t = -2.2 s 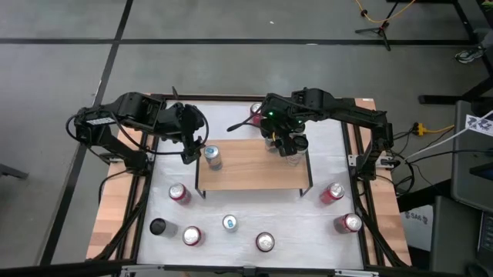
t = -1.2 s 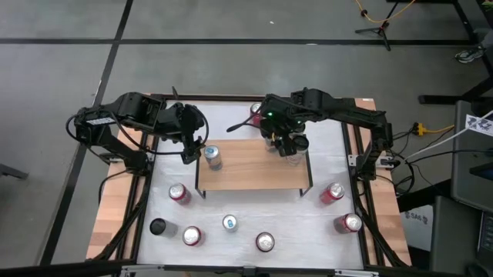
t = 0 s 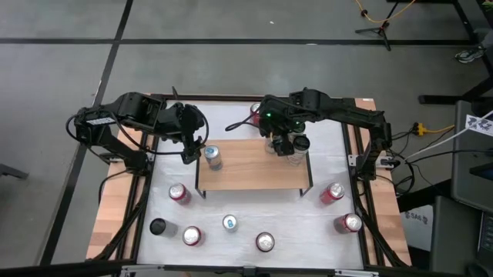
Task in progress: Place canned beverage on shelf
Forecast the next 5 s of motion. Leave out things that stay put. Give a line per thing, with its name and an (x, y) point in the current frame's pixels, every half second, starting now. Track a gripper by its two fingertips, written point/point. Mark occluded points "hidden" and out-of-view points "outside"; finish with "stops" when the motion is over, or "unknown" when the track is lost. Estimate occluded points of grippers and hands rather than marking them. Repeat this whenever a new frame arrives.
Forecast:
robot's right gripper: (271, 147)/(268, 126) (271, 146)/(268, 126) (272, 142)/(270, 120) (277, 143)/(274, 122) (276, 144)/(273, 123) (275, 147)/(271, 126) (274, 143)/(272, 129) (272, 141)/(274, 128) (270, 139)/(276, 127) stops

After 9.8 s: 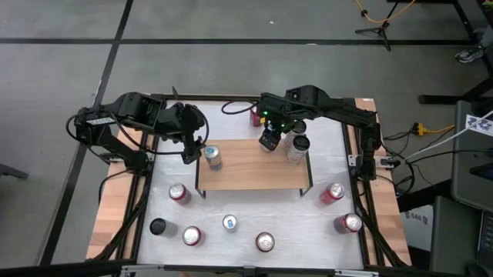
robot's left gripper: (199, 130)/(205, 146) (199, 130)/(205, 146) (199, 130)/(205, 146) (199, 130)/(205, 146) (200, 132)/(206, 148) (202, 136)/(207, 153) (205, 138)/(210, 156) (207, 141)/(210, 159) (207, 143)/(210, 161) (207, 143)/(210, 160) (211, 144)/(214, 161)
robot's right gripper: (268, 137)/(275, 127) (267, 139)/(275, 128) (267, 139)/(276, 127) (267, 138)/(276, 126) (275, 131)/(282, 118) (283, 132)/(286, 116) stops

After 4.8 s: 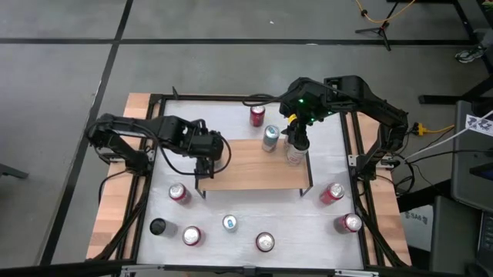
slim silver can with blue tab: (213, 158) hidden (236, 156) (256, 156) (257, 156) (257, 156) (257, 155) (254, 154) stops
robot's left gripper: (210, 144)/(213, 161) (214, 148)/(219, 159) (233, 151)/(238, 161) (249, 148)/(254, 158) (249, 146)/(255, 158) (250, 146)/(257, 158) (250, 146)/(257, 157) (249, 143)/(258, 157) (249, 142)/(257, 156) (241, 146)/(245, 163) (232, 140)/(238, 156)
robot's right gripper: (282, 132)/(285, 116) (283, 134)/(286, 118) (296, 149)/(296, 130) (299, 155)/(300, 137) (297, 157)/(298, 139) (297, 157)/(298, 139) (297, 157)/(298, 139) (297, 157)/(298, 139) (293, 157)/(294, 139) (287, 156)/(288, 137) (287, 156)/(288, 138)

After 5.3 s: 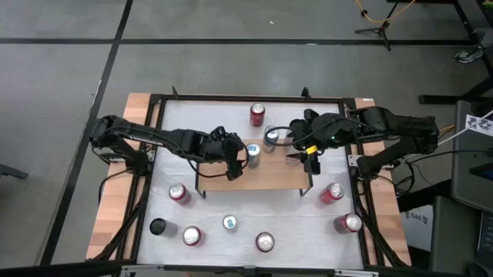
slim silver can with blue tab: (253, 155) (257, 154) (261, 154) (266, 152) (270, 151) stops
robot's left gripper: (238, 145)/(245, 160) (246, 146)/(253, 160) (243, 143)/(251, 157) (249, 140)/(257, 153) (253, 140)/(262, 153) (255, 139)/(263, 152) (251, 141)/(257, 156) (222, 144)/(228, 158) (218, 156)/(221, 171) stops

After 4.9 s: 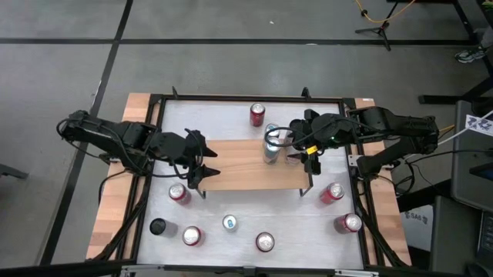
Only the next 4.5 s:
robot's left gripper: (218, 157)/(220, 172) (218, 155)/(221, 170) (218, 155)/(221, 170) (218, 149)/(222, 165) (219, 138)/(224, 153) (218, 124)/(225, 138) (218, 122)/(225, 136) (218, 124)/(224, 138) stops
robot's right gripper: (287, 156)/(288, 138) (283, 159)/(283, 139) (282, 159)/(282, 136) (282, 110)/(287, 89) (284, 80)/(288, 64) (268, 90)/(271, 77) (256, 98)/(259, 84) (254, 104)/(257, 91) (253, 112)/(256, 98) (254, 113)/(257, 99)

